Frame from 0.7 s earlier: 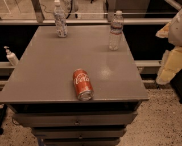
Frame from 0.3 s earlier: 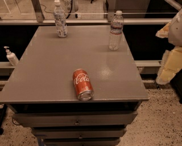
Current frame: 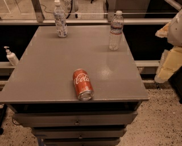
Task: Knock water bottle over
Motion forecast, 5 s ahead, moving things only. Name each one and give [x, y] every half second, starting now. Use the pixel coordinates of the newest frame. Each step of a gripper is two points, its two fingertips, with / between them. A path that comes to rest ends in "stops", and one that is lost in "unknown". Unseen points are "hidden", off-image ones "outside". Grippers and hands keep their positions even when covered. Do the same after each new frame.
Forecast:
clear water bottle with red-striped label: [116, 32] [116, 32] [116, 32] [116, 32] [116, 32] [116, 32] [116, 32] [116, 31] [116, 32] [113, 34] [107, 38]
robot gripper with yellow fingers: [158, 80]/[156, 34] [154, 71]/[157, 32] [146, 64]/[154, 31] [136, 58]/[147, 31] [126, 52]/[141, 31] [119, 47]/[131, 31] [112, 42]/[121, 31] [108, 38]/[113, 31] [109, 40]/[112, 33] [108, 43]/[110, 35] [104, 48]/[105, 39]

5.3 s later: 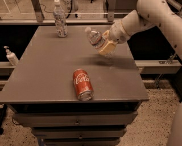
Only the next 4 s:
clear water bottle with red-striped label: [100, 43] [95, 50] [92, 54] [91, 57] [90, 60] [88, 58] [87, 57] [85, 55] [85, 55]
robot gripper with yellow fingers: [100, 53]/[99, 42] [97, 59]/[93, 48] [96, 63]/[91, 52] [97, 66]/[90, 54] [98, 68]/[88, 56] [103, 69]/[86, 50] [108, 71]/[84, 44] [110, 71]/[86, 44] [112, 69]/[89, 42]

